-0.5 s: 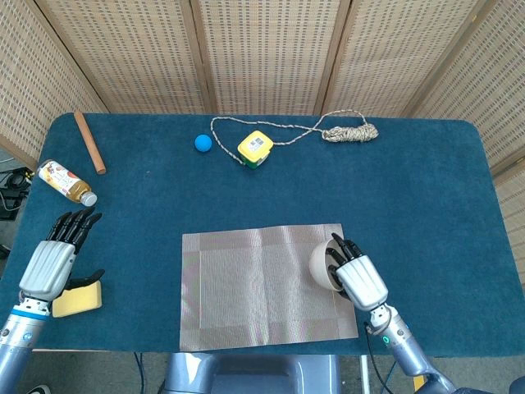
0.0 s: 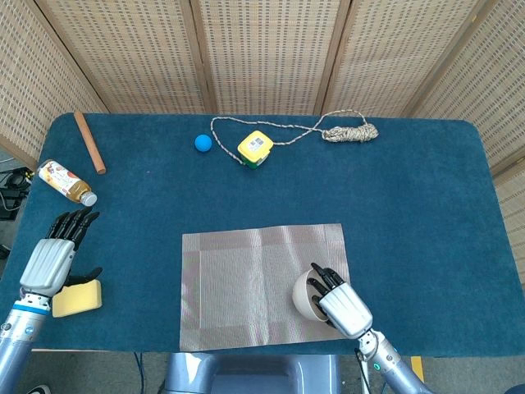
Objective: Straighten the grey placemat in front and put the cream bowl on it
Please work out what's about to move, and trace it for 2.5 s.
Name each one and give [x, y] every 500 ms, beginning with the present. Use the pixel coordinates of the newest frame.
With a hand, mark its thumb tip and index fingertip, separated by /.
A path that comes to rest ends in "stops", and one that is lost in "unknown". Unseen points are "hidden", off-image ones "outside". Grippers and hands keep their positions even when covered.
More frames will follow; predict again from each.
cream bowl: [311, 295] [299, 299] [292, 289] [277, 282] [276, 287] [276, 287]
right robot hand: [313, 299]/[308, 280] [301, 302]/[295, 285] [293, 292]/[290, 275] [300, 292]/[287, 262] [332, 294]/[314, 251] [359, 279]/[348, 230]

